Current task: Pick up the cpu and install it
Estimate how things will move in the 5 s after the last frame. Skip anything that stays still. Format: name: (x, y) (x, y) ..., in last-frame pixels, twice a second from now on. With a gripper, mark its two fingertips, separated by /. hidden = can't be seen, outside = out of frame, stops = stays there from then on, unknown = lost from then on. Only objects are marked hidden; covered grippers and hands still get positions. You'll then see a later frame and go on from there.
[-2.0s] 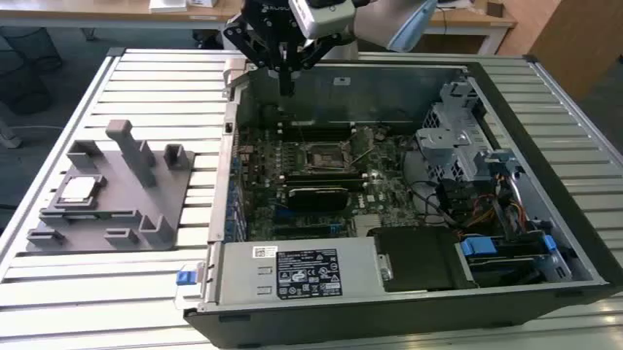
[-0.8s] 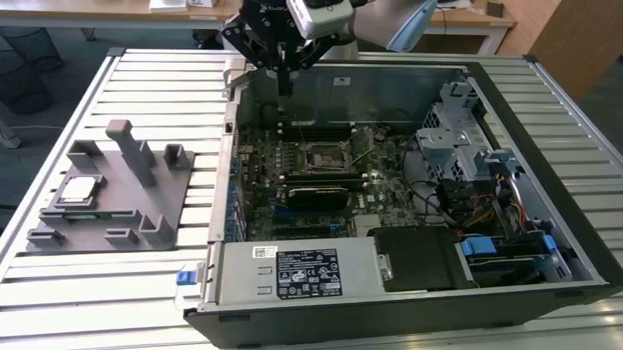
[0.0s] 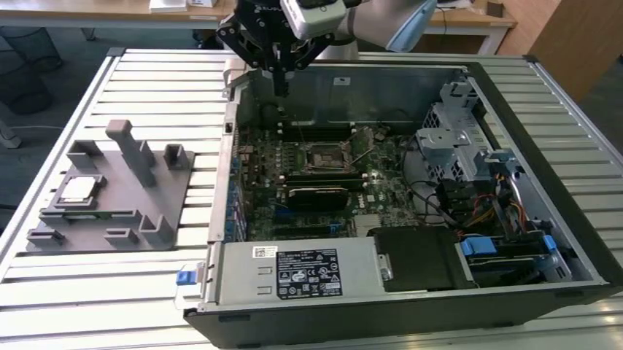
gripper: (282, 100)/(281, 100) (279, 100)/(279, 100) (277, 101)/(277, 101) (274, 101)/(274, 101) (271, 101)/(271, 101) (269, 101)/(269, 101) (266, 101)/(266, 101) (265, 101)/(264, 101) stops

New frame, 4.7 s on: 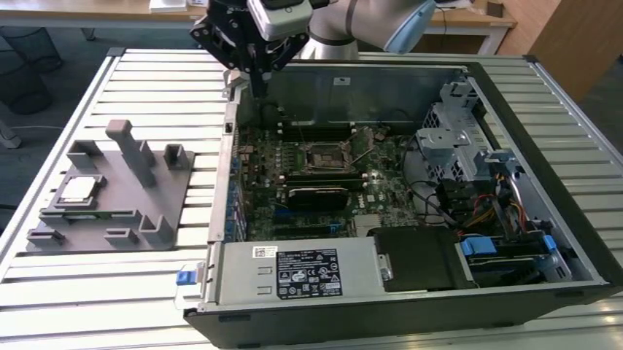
gripper: (261, 101)/(261, 101) (260, 102)/(259, 102) (258, 102)/(258, 102) (256, 102)/(256, 102) (254, 102)/(254, 102) (253, 102)/(252, 102) (251, 102)/(250, 102) (248, 102)/(247, 102) (245, 103)/(244, 103) (242, 103)/(242, 103) (239, 103)/(239, 103)

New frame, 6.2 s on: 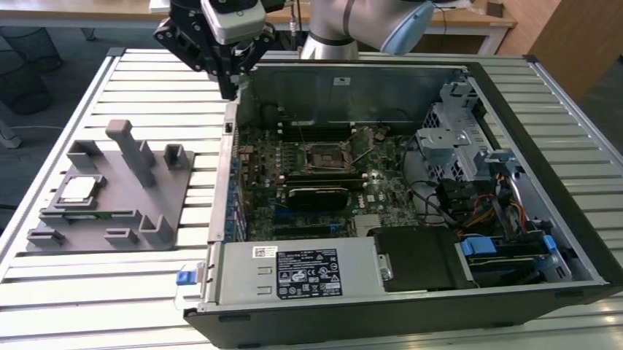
gripper: (233, 104)/(232, 104) (229, 104)/(229, 104) (227, 104)/(226, 104) (224, 105)/(223, 105) (218, 105)/(218, 105) (212, 105)/(211, 105) (206, 106)/(205, 106) (200, 106)/(200, 106) (195, 106)/(194, 106) (191, 107)/(190, 107) (187, 107)/(186, 107)

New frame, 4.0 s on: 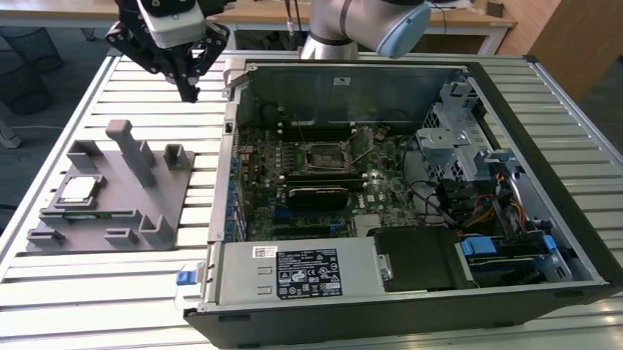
gripper: (195, 106)/(194, 106) (191, 107)/(190, 107) (187, 107)/(186, 107) (183, 107)/(182, 107) (179, 108)/(179, 108) (175, 108)/(175, 108) (171, 108)/(171, 108) (167, 108)/(167, 108) (164, 109)/(163, 109) (160, 109)/(160, 109) (156, 109)/(156, 109)

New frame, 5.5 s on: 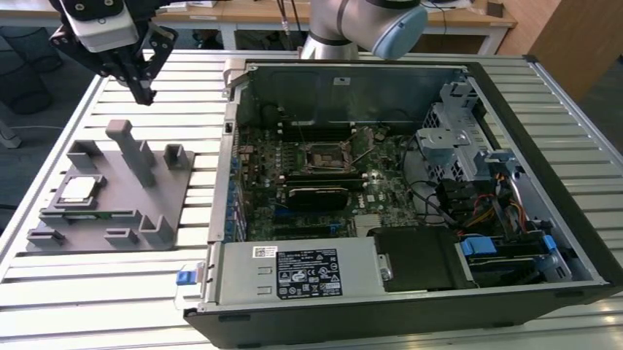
gripper: (153, 109)/(152, 109) (150, 110)/(149, 110) (146, 110)/(146, 110) (143, 110)/(143, 110) (140, 110)/(139, 110) (135, 111)/(134, 111) (128, 111)/(128, 111) (121, 111)/(121, 111) (115, 111)/(115, 111) (110, 112)/(110, 112) (105, 112)/(105, 112)

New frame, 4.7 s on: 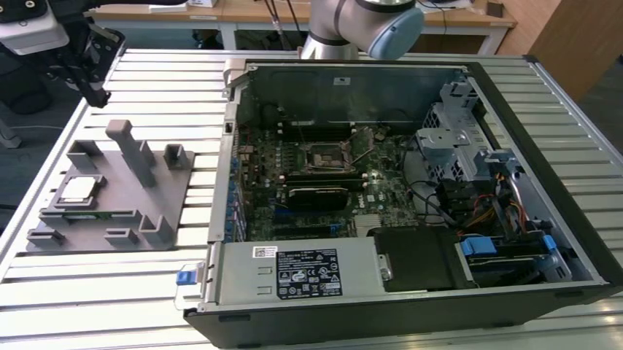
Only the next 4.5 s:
gripper: (108, 112)/(108, 112) (103, 112)/(103, 112) (98, 113)/(98, 113) (93, 113)/(93, 113) (88, 113)/(88, 113) (81, 114)/(80, 114) (69, 115)/(68, 115) (54, 116)/(54, 116) (42, 116)/(41, 116) (34, 116)/(33, 116)

